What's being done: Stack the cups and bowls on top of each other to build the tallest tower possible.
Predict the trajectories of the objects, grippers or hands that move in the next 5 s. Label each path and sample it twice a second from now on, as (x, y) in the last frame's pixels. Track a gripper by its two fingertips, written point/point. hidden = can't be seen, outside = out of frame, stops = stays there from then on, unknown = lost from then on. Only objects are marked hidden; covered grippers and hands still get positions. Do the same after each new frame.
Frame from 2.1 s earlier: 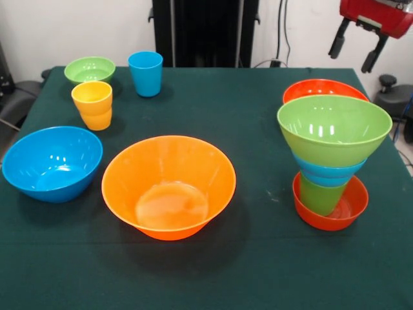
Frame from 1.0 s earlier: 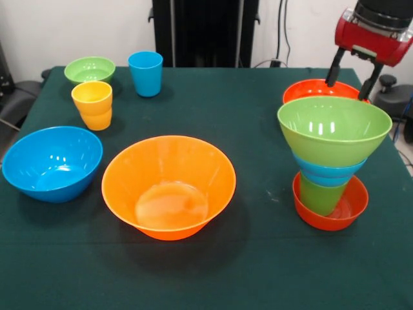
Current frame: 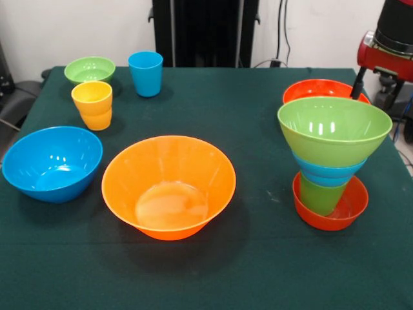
gripper: (382, 111)/(358, 102) (386, 108)/(363, 100) (384, 106)/(362, 98) (372, 107)/(352, 98) (361, 111)/(342, 102) (358, 120)/(339, 112) (358, 121)/(339, 113) (359, 120)/(340, 112) (368, 115)/(348, 107) (372, 114)/(352, 106) (372, 113)/(353, 106)

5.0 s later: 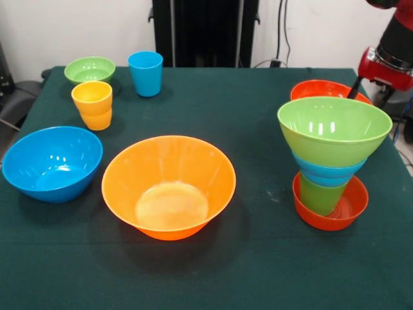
large red bowl: (333, 107) (341, 107) (344, 105) (347, 104) (351, 105) (355, 109) (356, 109) (356, 109) (356, 109) (356, 109) (349, 108)
gripper: (373, 113)/(353, 106) (374, 117)/(355, 109) (373, 118)/(354, 111) (380, 118)/(361, 111) (391, 117)/(371, 110) (399, 114)/(378, 108) (404, 113)/(383, 107) (412, 111)/(390, 105) (409, 113)/(387, 107) (401, 114)/(381, 108) (390, 118)/(371, 112)

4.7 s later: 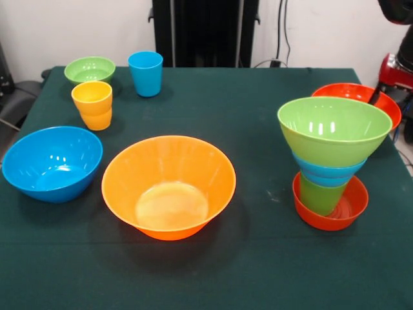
large red bowl: (356, 109) (344, 108) (339, 108) (341, 102) (333, 78) (324, 40) (330, 24) (338, 44) (342, 73) (340, 80) (345, 75)
gripper: (396, 115)/(376, 109) (383, 119)/(371, 115) (375, 119)/(372, 118) (386, 112)/(385, 112) (377, 83)/(377, 83) (365, 45)/(365, 45) (380, 23)/(380, 23) (403, 44)/(403, 44) (405, 82)/(405, 82) (396, 91)/(396, 91) (401, 85)/(401, 85)

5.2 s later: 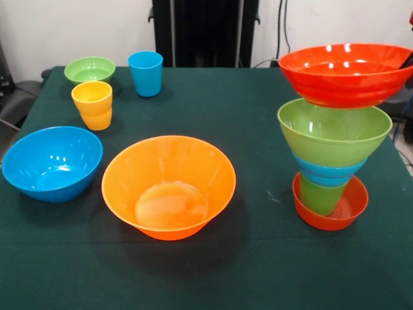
large red bowl: (348, 74) (356, 85) (351, 79) (341, 73) (338, 70) (339, 70) (340, 71) (341, 72) (343, 75) (342, 78) (338, 78)
gripper: (406, 86)/(406, 86) outside (409, 99)/(409, 99) (392, 92)/(392, 92) (391, 95)/(391, 95) (393, 94)/(393, 94) (394, 94)/(394, 94) (395, 95)/(395, 95) (396, 97)/(396, 97) (399, 105)/(399, 105) (395, 104)/(395, 104)

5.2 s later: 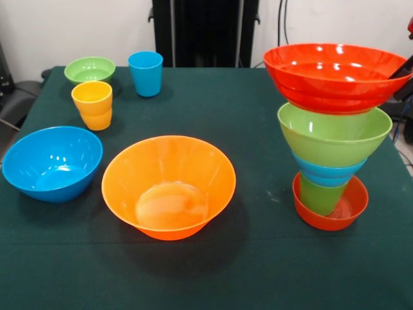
large red bowl: (337, 77) (338, 76) (335, 79) (338, 77) (341, 88) (344, 99) (339, 105) (339, 107) (341, 106) (341, 103) (340, 99)
gripper: (394, 98)/(394, 98) (396, 94)/(396, 94) (391, 99)/(391, 99) (395, 97)/(395, 97) (399, 105)/(399, 105) (406, 115)/(406, 115) (395, 125)/(395, 125) (393, 125)/(393, 125) (396, 124)/(396, 124) (396, 122)/(396, 122) (393, 117)/(393, 117)

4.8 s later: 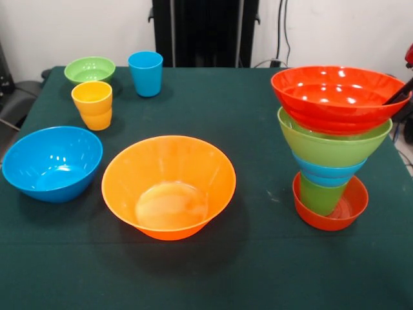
large red bowl: (340, 99) (337, 97) (330, 92) (321, 83) (316, 85) (323, 87) (328, 90) (330, 92) (335, 95) (339, 99) (342, 99)
gripper: (393, 118)/(393, 118) (391, 116)/(391, 116) (381, 114)/(381, 114) (366, 104)/(366, 104) (361, 106)/(361, 106) (369, 108)/(369, 108) (374, 110)/(374, 110) (377, 112)/(377, 112) (383, 114)/(383, 114) (389, 119)/(389, 119) (393, 119)/(393, 119)

